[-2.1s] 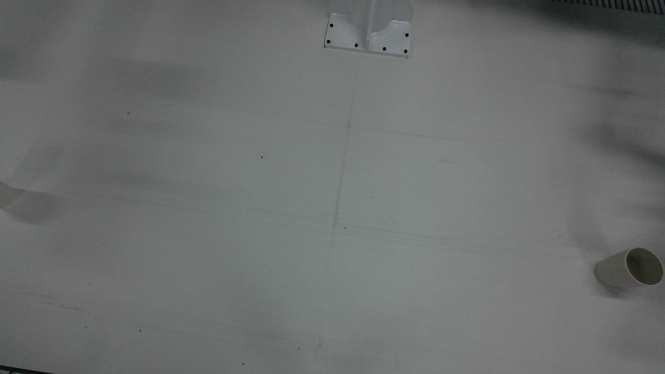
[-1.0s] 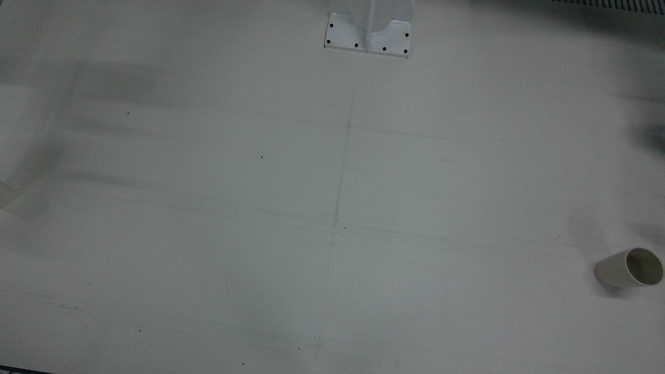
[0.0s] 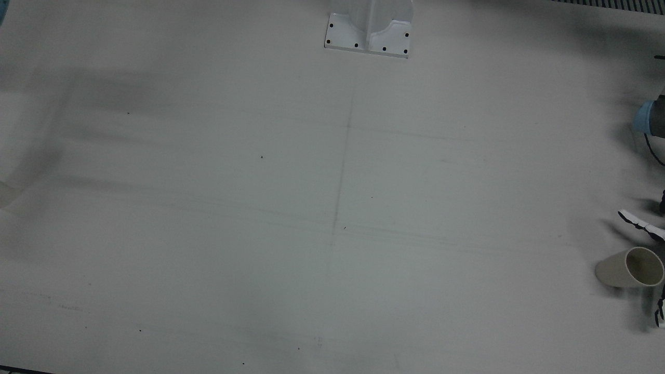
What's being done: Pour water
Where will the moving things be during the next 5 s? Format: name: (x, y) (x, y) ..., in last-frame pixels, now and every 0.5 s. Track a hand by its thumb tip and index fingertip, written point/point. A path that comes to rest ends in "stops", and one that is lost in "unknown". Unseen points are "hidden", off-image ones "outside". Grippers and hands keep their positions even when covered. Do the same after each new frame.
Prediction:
beige cup: (630, 269) (628, 269) (627, 268) (628, 263) (626, 258) (613, 252) (600, 247) (543, 216) (489, 188) (504, 197) (519, 206)
right robot hand: (620, 212)/(659, 325) (612, 216)/(647, 326) (603, 221)/(636, 327) (602, 221)/(618, 297) (597, 223)/(599, 272) (581, 232)/(584, 266) (564, 240)/(568, 261) (510, 210)/(513, 230) (460, 182)/(462, 201) (474, 191)/(477, 211) (488, 199)/(492, 220)

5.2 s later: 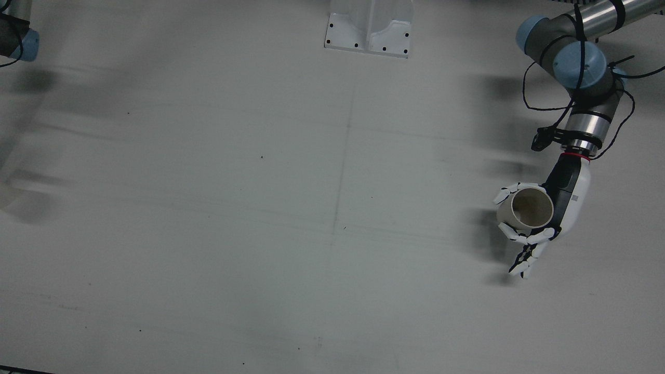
beige cup: (526, 210) (531, 212) (536, 214) (540, 216) (541, 216) (541, 216) (540, 216) (540, 215) (539, 214) (530, 211) (475, 200)
right robot hand: (495, 203)/(500, 224) (500, 205)/(506, 227) (504, 207)/(511, 230) (507, 208)/(515, 231) (508, 209)/(515, 232) (508, 209)/(515, 232) (507, 209)/(515, 232) (507, 208)/(515, 231) (507, 207)/(513, 230) (498, 204)/(504, 227) (446, 195)/(449, 216)

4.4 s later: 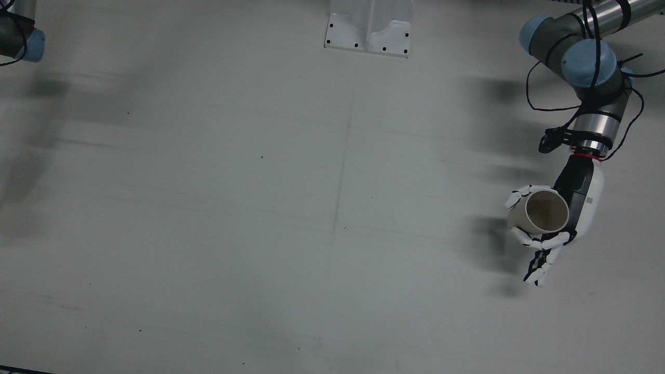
beige cup: (538, 213) (483, 202) (434, 193) (390, 186) (345, 178) (297, 158) (273, 156) (284, 178) (294, 197) (302, 207) (311, 218)
white cup: hidden hidden hidden hidden hidden hidden (46, 176) (139, 179) (206, 179) (220, 174) (234, 169)
left robot hand: outside outside outside outside outside outside (61, 158)/(74, 185) (145, 157)/(166, 178) (207, 156)/(232, 174) (221, 153)/(244, 176) (236, 149)/(255, 177)
right robot hand: (506, 206)/(512, 229) (454, 196)/(457, 217) (413, 184)/(410, 208) (379, 171)/(368, 200) (344, 158)/(326, 191) (301, 141)/(279, 172) (280, 140)/(257, 172) (291, 160)/(269, 198) (301, 178)/(280, 219) (309, 188)/(289, 230) (317, 198)/(297, 241)

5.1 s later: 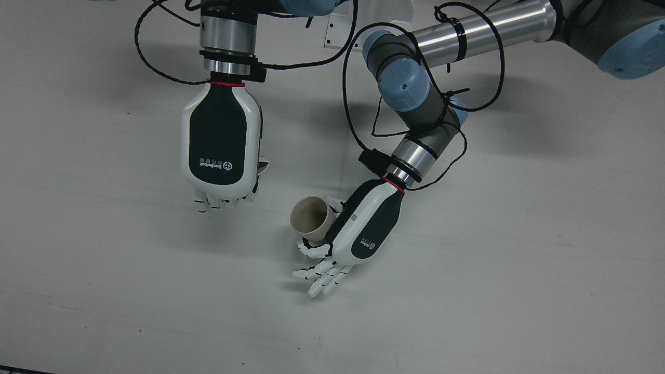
beige cup: (313, 220) (319, 206) (326, 192) (384, 192) (442, 203) (476, 217) (506, 236) (539, 251) (574, 264) (607, 278) (625, 286)
white cup: (237, 168) hidden hidden hidden hidden hidden hidden hidden (13, 208) stops
left robot hand: (239, 149)/(258, 178) outside outside outside outside outside outside outside (3, 169)/(0, 223) outside outside
right robot hand: (319, 201)/(299, 243) (323, 183)/(301, 225) (327, 166)/(302, 207) (365, 174)/(353, 206) (410, 191)/(408, 216) (445, 204)/(445, 229) (475, 221)/(477, 246) (508, 237)/(511, 261) (543, 252)/(546, 275) (574, 268)/(580, 290) (590, 276)/(597, 299)

